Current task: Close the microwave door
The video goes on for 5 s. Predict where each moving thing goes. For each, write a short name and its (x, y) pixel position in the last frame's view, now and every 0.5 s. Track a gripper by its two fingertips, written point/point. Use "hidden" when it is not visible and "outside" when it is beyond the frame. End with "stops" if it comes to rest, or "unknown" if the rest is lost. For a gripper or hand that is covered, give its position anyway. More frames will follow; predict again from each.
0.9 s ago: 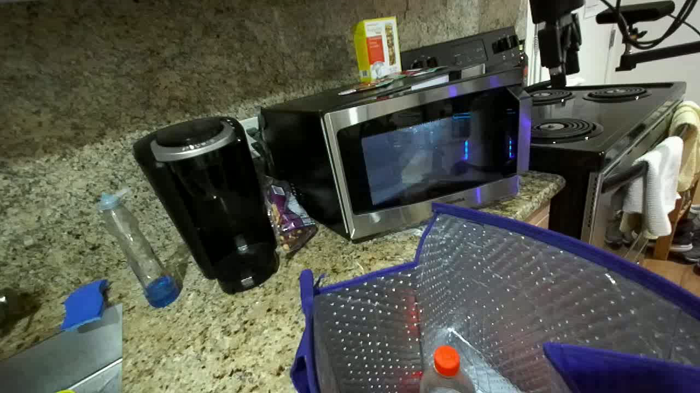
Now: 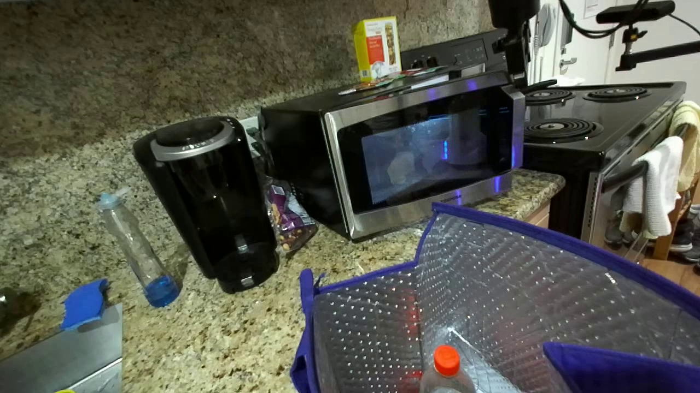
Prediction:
stainless steel microwave door: (428, 152) (420, 149) (413, 147) (417, 148) (421, 149) stops
gripper: (524, 63)/(521, 87) (494, 51)/(492, 78) (463, 42)/(457, 68) (454, 59)/(459, 78) (448, 54)/(461, 72) (450, 49)/(472, 62) (446, 61)/(473, 70) (454, 79)/(489, 79) (459, 81)/(495, 79) (456, 80)/(490, 79) (451, 53)/(480, 58)

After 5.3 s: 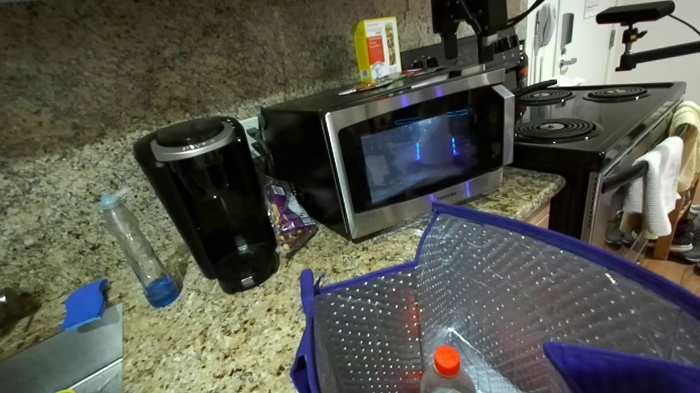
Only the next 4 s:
stainless steel microwave door: (424, 150) (424, 150) (416, 149) (410, 148) stops
gripper: (454, 59)/(485, 62) (465, 82)/(495, 85) (457, 95)/(483, 99) (456, 94)/(480, 99) (469, 86)/(490, 92) (489, 66)/(501, 74) (530, 33)/(528, 43) (548, 22)/(527, 33) (544, 19)/(514, 30)

